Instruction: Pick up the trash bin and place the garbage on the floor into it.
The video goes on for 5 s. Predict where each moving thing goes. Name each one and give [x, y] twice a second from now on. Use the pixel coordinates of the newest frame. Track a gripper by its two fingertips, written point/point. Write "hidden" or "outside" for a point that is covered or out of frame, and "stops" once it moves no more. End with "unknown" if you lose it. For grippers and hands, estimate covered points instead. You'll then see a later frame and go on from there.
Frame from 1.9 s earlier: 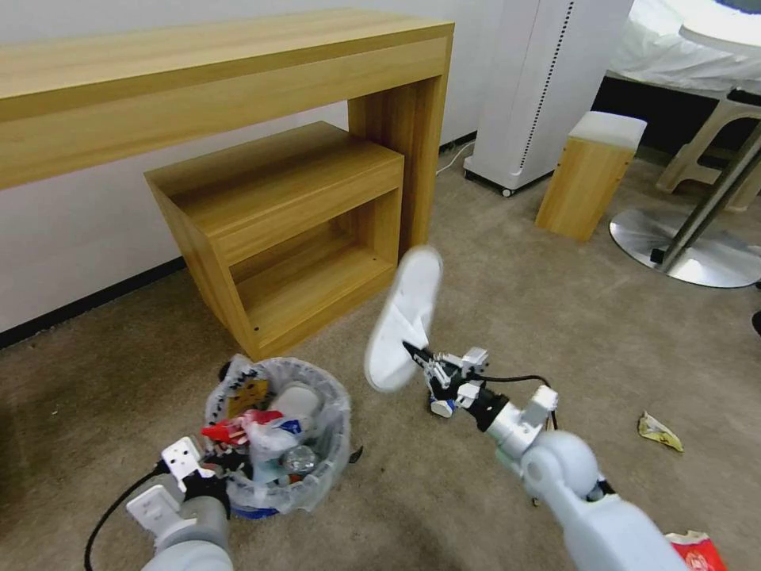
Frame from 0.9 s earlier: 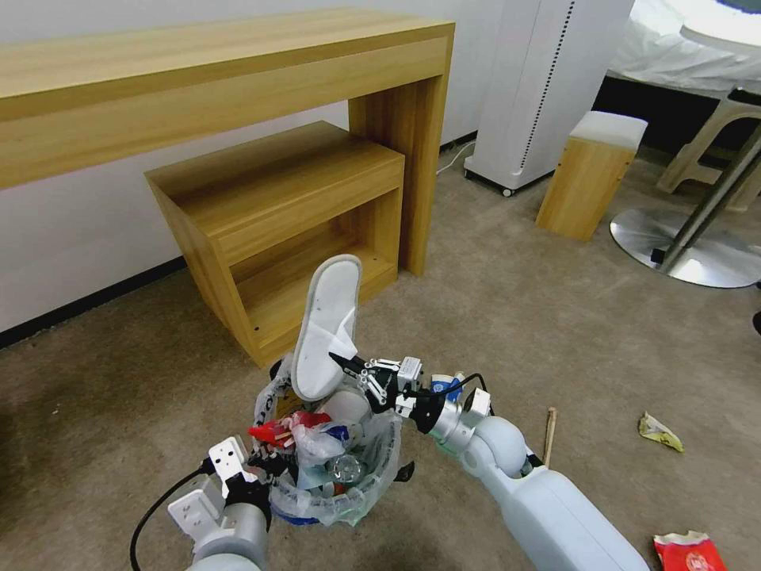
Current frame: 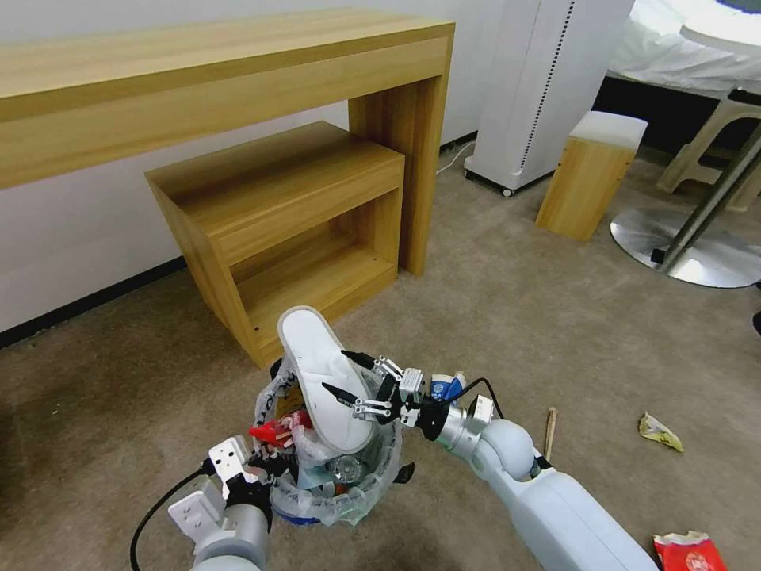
trash bin with plastic liner: [328, 443] [322, 440] [325, 439] [321, 436] [321, 435] [322, 435] [322, 435] [322, 435] [320, 435] stops
white slipper: [326, 379] [322, 379] [325, 378] [320, 375] [319, 375] [319, 362] [317, 345] [315, 348] [314, 373] [301, 395] [296, 403]
robot's left gripper: [271, 435]/[272, 435] [267, 434]/[268, 434] [269, 433]/[269, 432] [264, 430]/[264, 430] [262, 430]/[262, 430] [265, 431]/[266, 431] [266, 432]/[266, 432] [266, 432]/[267, 432] [264, 431]/[264, 431] [259, 428]/[260, 428] [249, 428]/[249, 428]
robot's right gripper: [345, 355]/[327, 387] [360, 334]/[333, 380] [364, 318]/[339, 341] [333, 331]/[312, 346] [322, 328]/[313, 333] [322, 320]/[322, 320] [319, 312]/[319, 312] [309, 320]/[309, 320] [309, 333]/[307, 340] [323, 320]/[313, 362] [458, 267]/[421, 281]

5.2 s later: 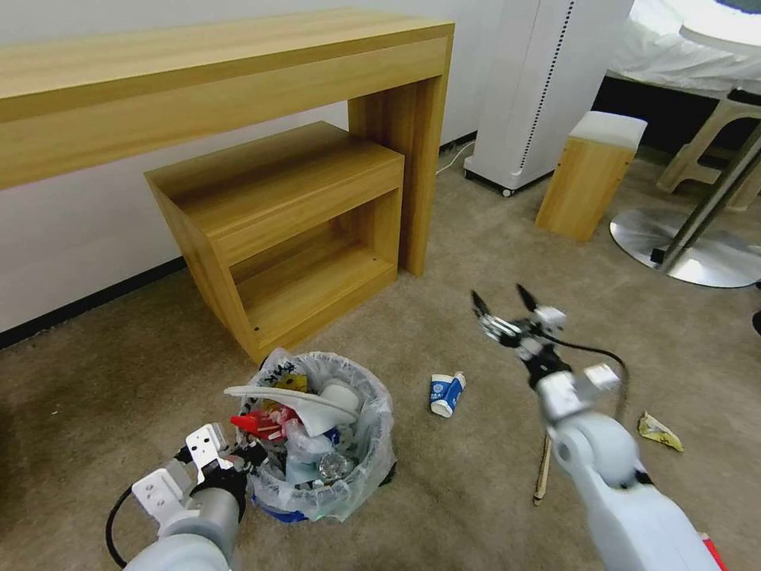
trash bin with plastic liner: [319, 437] [315, 437] [309, 437] [302, 437] [297, 437] [287, 434] [284, 433] [284, 433] [285, 436] [293, 438] [304, 441]
white slipper: [297, 404] [294, 403] [289, 405] [283, 407] [278, 407] [266, 406] [265, 406] [266, 406] [268, 409] [276, 411] [286, 412]
blue paper cup: [446, 394] [446, 394] [446, 394] [446, 394] [446, 394] [446, 394] [446, 394] [449, 393] [451, 378] [384, 372] [300, 369]
robot's left gripper: [256, 430]/[257, 429] [257, 431]/[257, 431] [247, 433]/[247, 433] [245, 430]/[246, 430] [235, 431]/[235, 431] [225, 431]/[225, 431] [225, 430]/[225, 430] [226, 430]/[226, 430] [226, 431]/[226, 431] [247, 444]/[247, 444] [250, 440]/[250, 439]
robot's right gripper: [512, 284]/[468, 290] [621, 332]/[561, 323] [656, 336]/[590, 326] [655, 340]/[589, 329] [556, 377]/[510, 361] [496, 385]/[460, 368] [478, 389]/[447, 374] [468, 390]/[455, 385] [465, 390]/[465, 390] [419, 279]/[418, 279] [308, 338]/[308, 338]

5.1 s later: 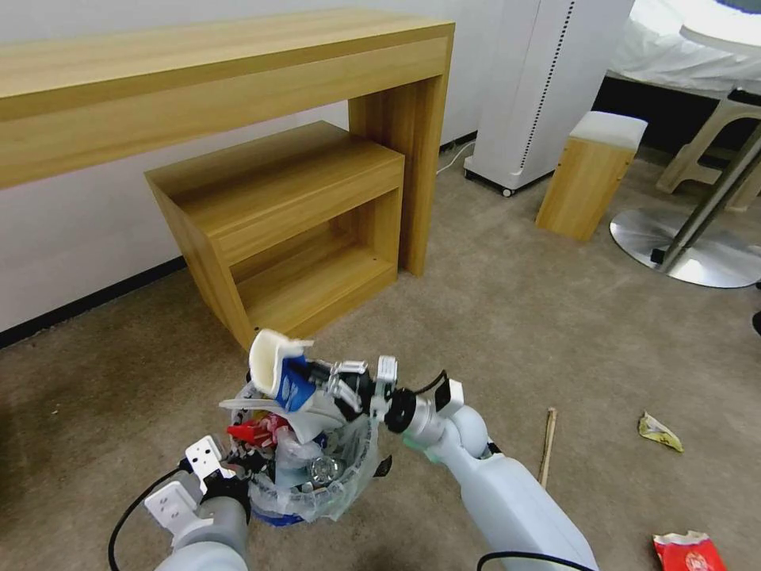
trash bin with plastic liner: [306, 441] [305, 440] [303, 439] [301, 435] [304, 431] [307, 428] [307, 429] [306, 427] [305, 425] [302, 425] [297, 425]
white slipper: [288, 413] [284, 413] [279, 413] [277, 411] [280, 406] [282, 403] [281, 403] [280, 403] [278, 401] [276, 401] [271, 402]
blue paper cup: [283, 369] [286, 414] [294, 444] [290, 441] [293, 439] [295, 438] [294, 439] [293, 437] [291, 436] [289, 436] [284, 436]
crushed red paper cup: [692, 560] [692, 560] [692, 560] [692, 560] hidden hidden [625, 505] [565, 459] [519, 433] [510, 428] [510, 428]
wooden stick: [545, 456] [545, 456] [545, 456] [545, 456] [544, 455] [533, 449] [494, 431] [441, 414] [401, 408] [392, 407] [392, 407]
robot's left gripper: [250, 438]/[250, 438] [250, 435]/[250, 435] [248, 435]/[248, 434] [244, 432]/[244, 432] [248, 427]/[248, 427] [250, 424]/[250, 423] [248, 426]/[249, 426] [249, 424]/[249, 424] [246, 423]/[246, 423] [240, 421]/[240, 421] [236, 424]/[236, 423]
robot's right gripper: [295, 360]/[295, 361] [296, 397]/[295, 402] [312, 379]/[304, 419] [500, 271]/[453, 281] [618, 309]/[561, 308] [640, 316]/[578, 315] [643, 311]/[580, 310] [641, 311]/[579, 310] [637, 311]/[575, 308] [607, 339]/[551, 336] [588, 414]/[538, 412]

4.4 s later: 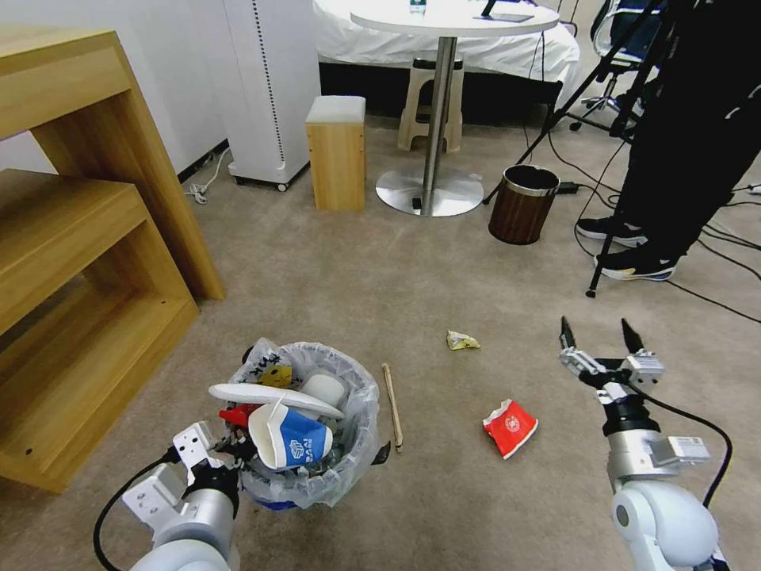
crushed red paper cup: [510, 428] [510, 428] [510, 428] [511, 430] [511, 431] [512, 431] [481, 366] [409, 328] [325, 337] [327, 390] [328, 401]
robot's left gripper: [243, 422]/[243, 421] [236, 422]/[236, 422] [235, 425]/[235, 425] [237, 428]/[237, 427] [235, 427]/[235, 426] [235, 423]/[235, 423] [234, 427]/[234, 427] [256, 437]/[257, 437] [256, 434]/[256, 433] [254, 434]/[255, 434] [247, 432]/[247, 432]
robot's right gripper: [616, 327]/[558, 325] [593, 406]/[541, 402] [564, 393]/[521, 396] [531, 413]/[499, 402] [514, 417]/[504, 412] [515, 411]/[513, 410] [497, 359]/[497, 359] [402, 305]/[402, 305] [333, 337]/[333, 338] [341, 384]/[339, 388] [395, 300]/[378, 318]

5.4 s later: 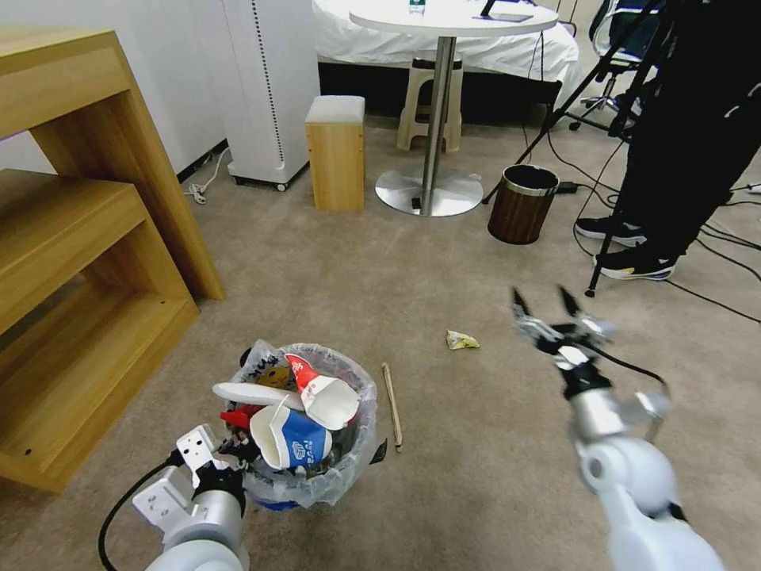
trash bin with plastic liner: [302, 426] [284, 417] [247, 407] [251, 407] [251, 410] [251, 415] [249, 419] [246, 424] stops
white slipper: [276, 401] [258, 391] [209, 384] [212, 385] [216, 388] [217, 392] [215, 396] stops
blue paper cup: [290, 437] [271, 429] [230, 418] [234, 419] [236, 423] [237, 428] [235, 431] [233, 435] stops
crushed red paper cup: [325, 395] [307, 389] [268, 376] [271, 377] [274, 379] [274, 385] [272, 388] stops
wooden stick: [392, 407] [392, 407] [392, 407] [392, 426] [392, 467] stops
robot's left gripper: [244, 424]/[244, 424] [220, 412]/[220, 412] [183, 408]/[183, 407] [185, 408]/[185, 408] [189, 412]/[189, 412] [187, 417]/[187, 417] [189, 421]/[189, 421] [182, 425]/[182, 425] stops
robot's right gripper: [563, 289]/[516, 291] [624, 309]/[569, 309] [623, 312]/[568, 312] [621, 313]/[567, 313] [586, 326]/[538, 323] [478, 378]/[445, 363] [445, 401]/[411, 391] [422, 410]/[388, 402] [419, 425]/[384, 420] [403, 429]/[371, 427] [397, 431]/[385, 431]

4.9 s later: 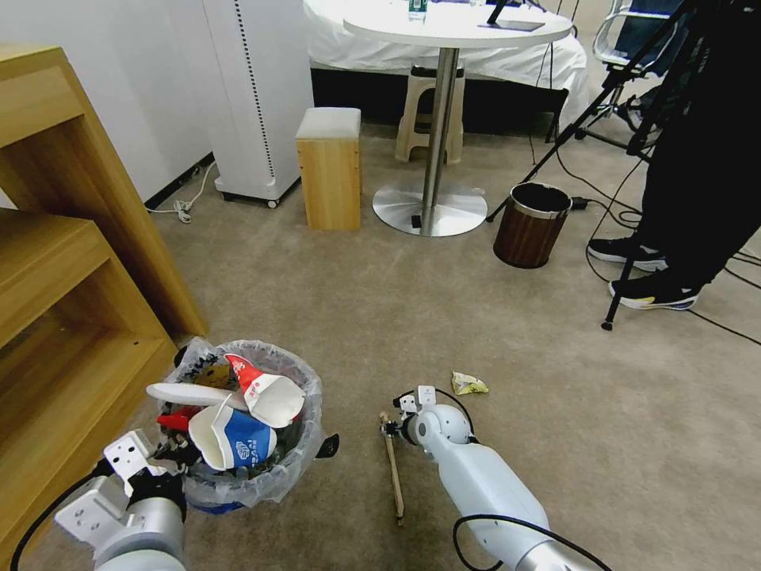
trash bin with plastic liner: [243, 426] [243, 424] [253, 427] [269, 433] [272, 434] [273, 435] [279, 432] [280, 431] [275, 429] [276, 424] [282, 419]
white slipper: [213, 401] [214, 400] [226, 403] [244, 408] [248, 409] [249, 409] [253, 405] [254, 404] [249, 402] [250, 398] [254, 393]
blue paper cup: [232, 437] [233, 435] [243, 437] [258, 441] [261, 443] [263, 445] [268, 442] [269, 441] [263, 438] [264, 434] [268, 429]
crushed red paper cup: [268, 393] [268, 392] [277, 395] [291, 401] [294, 403] [297, 403] [301, 402] [302, 402] [296, 399] [298, 396] [302, 391]
wooden stick: [392, 467] [395, 453] [387, 411] [358, 343] [320, 303] [299, 317] [299, 343] [318, 372] [317, 380] [319, 379] [325, 374]
robot's left gripper: [180, 427]/[181, 427] [179, 427]/[179, 427] [191, 429]/[191, 429] [215, 434]/[215, 434] [215, 435]/[215, 434] [213, 435]/[213, 435] [220, 431]/[220, 431] [221, 431]/[221, 431] [216, 428]/[216, 428] [217, 424]/[218, 424] [223, 418]/[223, 418]
robot's right gripper: [398, 431]/[382, 430] [397, 431]/[396, 431] [392, 365]/[392, 365] [348, 315]/[348, 315] [307, 264]/[307, 264] [294, 299]/[293, 299] [283, 323]/[283, 323] [317, 310]/[310, 337] [377, 255]/[346, 290] [532, 247]/[486, 258] [582, 299]/[532, 306]

